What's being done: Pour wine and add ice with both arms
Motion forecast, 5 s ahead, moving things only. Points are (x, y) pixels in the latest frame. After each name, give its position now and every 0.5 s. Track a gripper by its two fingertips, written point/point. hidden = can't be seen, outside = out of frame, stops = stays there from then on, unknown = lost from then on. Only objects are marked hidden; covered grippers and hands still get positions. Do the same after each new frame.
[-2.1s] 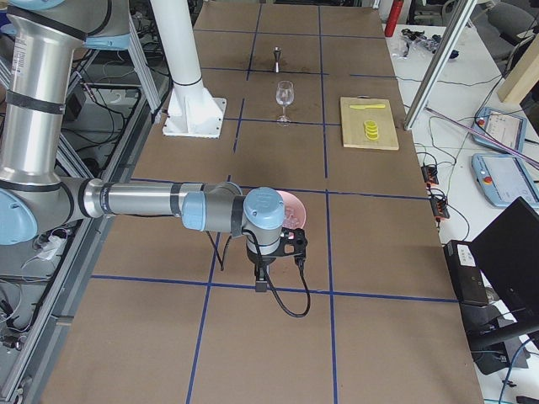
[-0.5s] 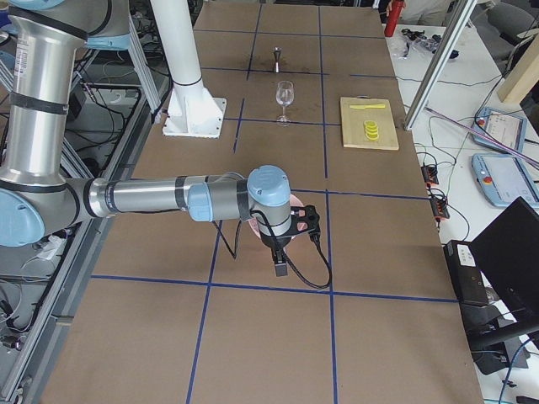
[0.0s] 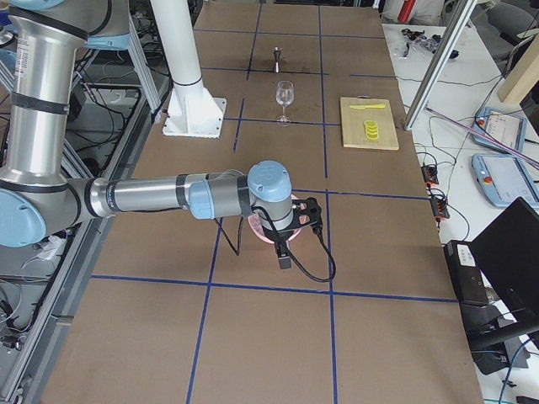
robot's left gripper: outside outside/(312, 7) (314, 21)/(306, 29) (301, 31)/(295, 40) (287, 42)/(282, 51) (280, 48)/(275, 57) (278, 55)/(273, 65) (278, 60)/(274, 68) stops

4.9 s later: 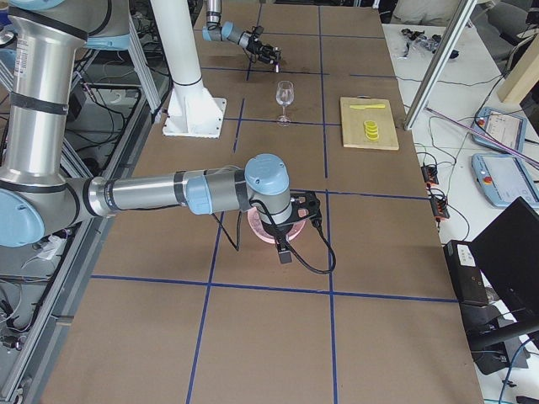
steel jigger: (277, 60) (280, 55) (282, 51) (285, 46) (287, 51) (290, 55) (291, 59) (289, 64) stops
robot's left gripper: (279, 61)/(276, 67) (279, 62)/(277, 66) (279, 61)/(278, 62) (287, 50)/(285, 52) (296, 47)/(295, 50) (298, 50)/(297, 54) (294, 62)/(293, 65) (292, 72)/(290, 76) (292, 74)/(290, 78) (293, 71)/(291, 76) (294, 68)/(293, 73)

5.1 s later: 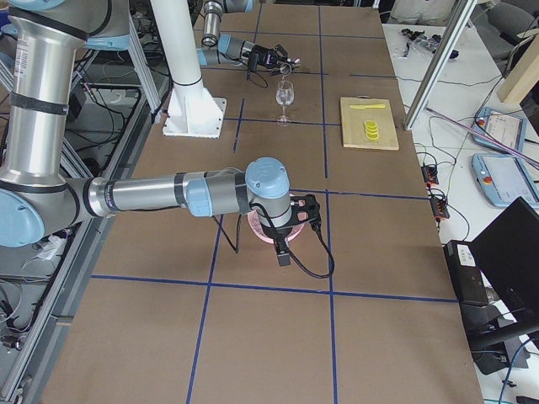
steel jigger: (290, 64) (290, 62) (292, 59) (293, 55) (294, 50) (293, 44) (288, 36) (284, 34) (280, 40) (281, 45) (282, 50)
robot's left gripper: (294, 68)/(293, 72) (295, 64)/(294, 68) (295, 62)/(294, 66) (295, 60)/(294, 64) (298, 53)/(297, 58) (297, 47)/(296, 52) (294, 40)/(293, 45) (286, 36)/(284, 40) (282, 43)/(279, 44) (283, 52)/(281, 54) (285, 56)/(283, 57)

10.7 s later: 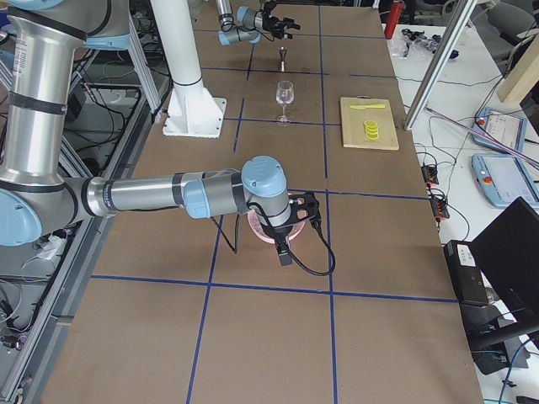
robot's left gripper: (295, 34)/(288, 42) (317, 20)/(309, 32) (339, 10)/(331, 23) outside outside outside outside outside stops
robot's right gripper: (281, 231)/(287, 260) (280, 233)/(287, 261) (279, 234)/(285, 262) (278, 234)/(284, 263) (277, 235)/(283, 263) (277, 233)/(283, 261) (282, 213)/(288, 241) (284, 187)/(289, 212) (280, 198)/(285, 219) (276, 207)/(282, 224) (275, 206)/(283, 218)

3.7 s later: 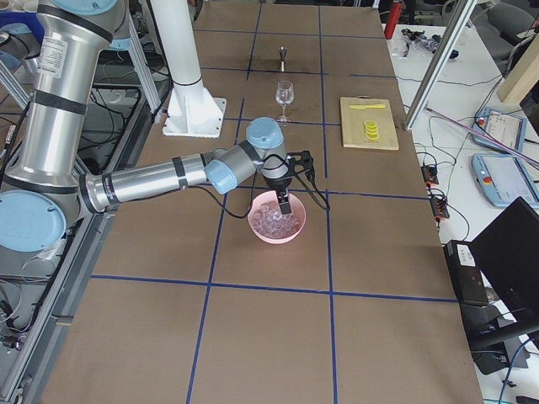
clear ice cube: (286, 220) (286, 220) (286, 220) (286, 220) (286, 220) (286, 220) (286, 220) (286, 218) (286, 215) (286, 213) (293, 160)
robot's right gripper: (283, 189)/(288, 212) (277, 204)/(283, 223) (276, 206)/(283, 222) (273, 207)/(283, 219) (273, 214)/(285, 222) (273, 215)/(284, 223) (274, 214)/(284, 221) (273, 215)/(283, 222) (275, 216)/(280, 221) (277, 210)/(282, 213) (290, 167)/(294, 171)

